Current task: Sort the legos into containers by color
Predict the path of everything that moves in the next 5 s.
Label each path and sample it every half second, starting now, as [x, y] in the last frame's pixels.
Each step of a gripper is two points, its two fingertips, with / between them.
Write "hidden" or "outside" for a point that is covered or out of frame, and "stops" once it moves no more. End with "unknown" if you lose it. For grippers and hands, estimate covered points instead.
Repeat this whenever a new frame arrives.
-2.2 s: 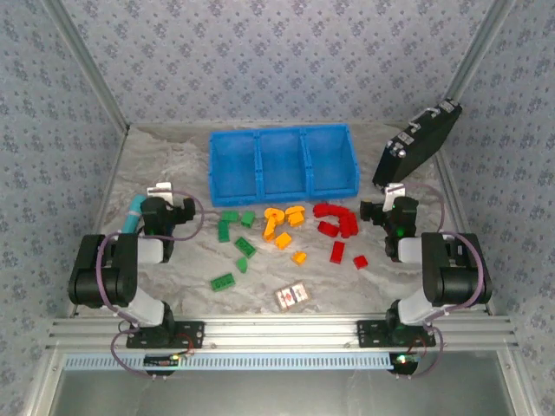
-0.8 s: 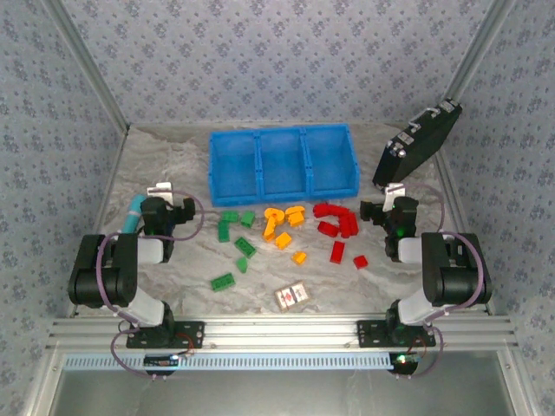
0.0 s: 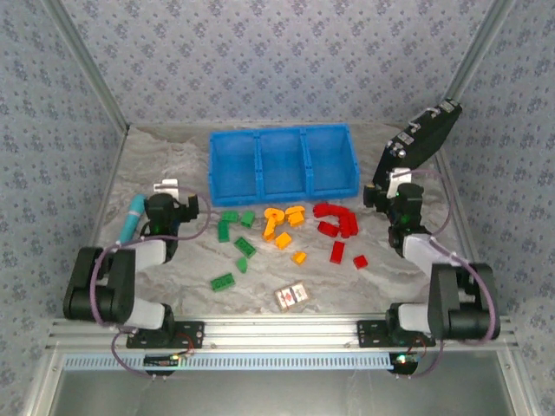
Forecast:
robot's left gripper: [158, 199]/[189, 196] [157, 171]/[192, 170] [172, 186]/[208, 192] [179, 188]/[214, 197] [185, 189]/[218, 201] [189, 188]/[222, 202] [197, 191]/[227, 207] [200, 191]/[229, 208] [201, 193]/[230, 211] [201, 193]/[230, 211] [191, 189]/[222, 204]
robot's right gripper: [372, 186]/[402, 187] [368, 199]/[399, 209] [356, 257]/[385, 272] [360, 272]/[378, 293] [361, 268]/[372, 289] [362, 270]/[372, 287] [359, 250]/[368, 267] [353, 246]/[364, 263] [354, 250]/[363, 264] [355, 253]/[361, 262] [349, 218]/[356, 223]

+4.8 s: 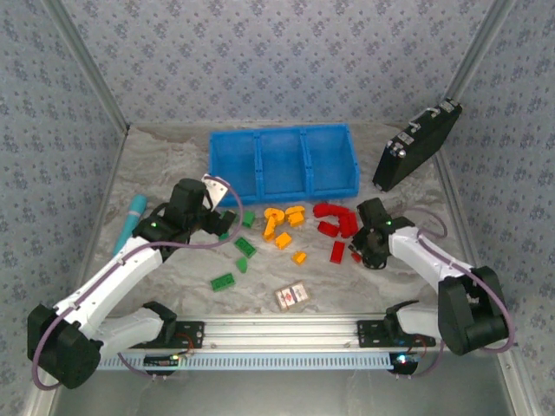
small red square brick: [357, 257] hidden hidden hidden hidden hidden hidden [282, 179] stops
robot's left gripper: [200, 194]/[229, 211] [184, 186]/[216, 200] [174, 193]/[208, 205] [173, 201]/[206, 212] [172, 203]/[205, 213] [171, 204]/[205, 213] [170, 203]/[204, 211] [174, 171]/[210, 180] [179, 134]/[216, 145] [190, 136]/[226, 149] [187, 165]/[221, 176]
robot's right gripper: [355, 251]/[362, 257] [319, 174]/[328, 176] [286, 166]/[294, 164] [275, 171]/[282, 169] [277, 177]/[287, 174] [275, 175]/[290, 170] [301, 204]/[319, 202] [330, 241]/[351, 244] [331, 242]/[351, 247] [332, 247]/[346, 251] [336, 248]/[345, 250]

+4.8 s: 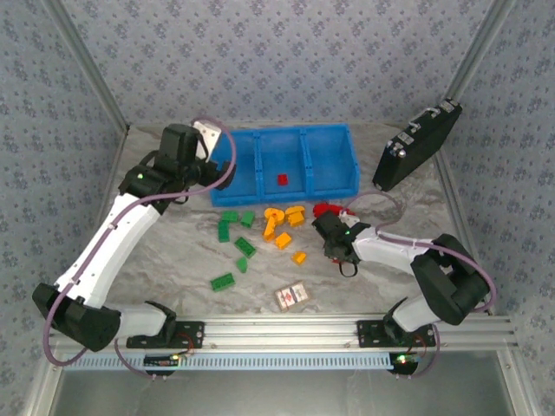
long red brick: [337, 252] [330, 231] hidden [286, 177] [287, 180] [287, 183] stops
long green brick: [223, 283] [223, 283] [223, 283] [223, 283] [223, 283] [223, 283] hidden hidden [223, 283] hidden [219, 271]
robot's left gripper: [194, 153]/[228, 166] [178, 174]/[212, 184] [175, 194]/[207, 201] [194, 238]/[224, 243] [188, 245]/[219, 245] [162, 228]/[193, 219] [159, 223]/[190, 215] [163, 230]/[192, 222] [165, 231]/[194, 222] stops
robot's right gripper: [335, 248]/[346, 251] [328, 226]/[337, 227] [292, 169]/[301, 168] [279, 172]/[290, 170] [280, 179]/[292, 175] [246, 239]/[252, 219] [238, 291]/[230, 267] [230, 299]/[222, 276] [227, 291]/[221, 272] [225, 287]/[221, 269] [222, 281]/[220, 271]

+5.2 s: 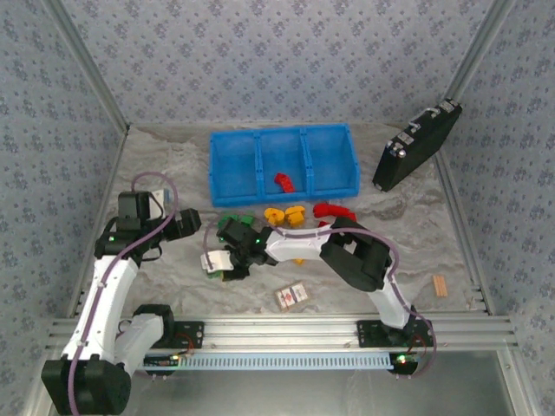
long green brick: [219, 271] hidden [301, 146] [317, 141] [319, 151] [322, 162] [323, 168] stops
robot's left gripper: [166, 227]/[195, 218] [166, 226]/[195, 219] [223, 223]/[251, 233] [266, 221]/[285, 239] [284, 226]/[297, 243] [288, 223]/[299, 239] [283, 227]/[293, 239] [284, 235]/[290, 242] [284, 236]/[290, 242] [280, 226]/[286, 231] [260, 182]/[267, 186]
robot's right gripper: [223, 275]/[221, 268] [234, 231]/[235, 224] [308, 148]/[314, 144] [317, 150]/[323, 147] [317, 158]/[323, 156] [315, 162]/[328, 158] [315, 160]/[327, 157] [312, 151]/[325, 148] [314, 145]/[327, 142] [325, 170]/[339, 166] [316, 221]/[327, 211]

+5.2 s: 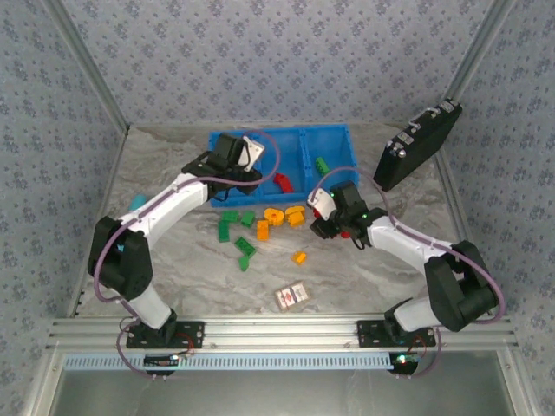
robot's left gripper: [248, 173]/[256, 178] [227, 169]/[235, 172] [231, 169]/[240, 173] [228, 170]/[243, 175] [229, 168]/[244, 173] [223, 159]/[240, 165] [195, 187]/[217, 195] [212, 232]/[232, 238] [247, 228]/[267, 229] [254, 228]/[275, 230] [256, 234]/[272, 236]
robot's right gripper: [315, 224]/[325, 212] [317, 237]/[327, 223] [316, 233]/[326, 218] [317, 227]/[327, 213] [321, 229]/[332, 215] [321, 230]/[327, 222] [306, 216]/[310, 209] [284, 179]/[289, 172] [283, 180]/[290, 171] [282, 178]/[290, 167] [283, 173]/[292, 161]

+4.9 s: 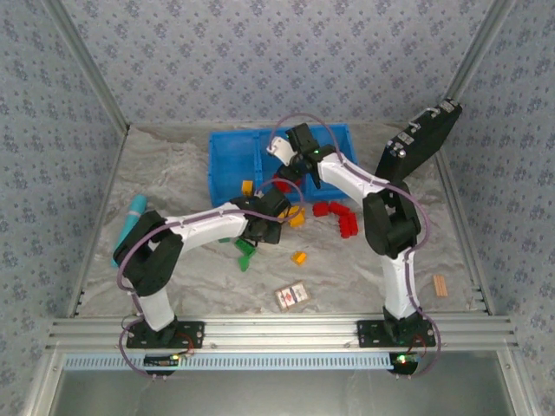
robot's left gripper: [256, 233]/[273, 235] [259, 233]/[268, 235] [256, 207]/[265, 209] [247, 172]/[256, 173] [238, 165]/[247, 166] [233, 171]/[242, 172] [228, 177]/[245, 179] [206, 140]/[230, 141] [166, 158]/[193, 158] [158, 169]/[185, 170] [173, 194]/[197, 197]
robot's right gripper: [283, 173]/[292, 161] [299, 184]/[311, 170] [300, 244]/[314, 218] [276, 270]/[293, 241] [260, 246]/[287, 224] [267, 237]/[297, 216] [258, 250]/[279, 231] [249, 258]/[268, 243] [235, 253]/[254, 240] [241, 247]/[254, 239] [254, 243]/[261, 238]

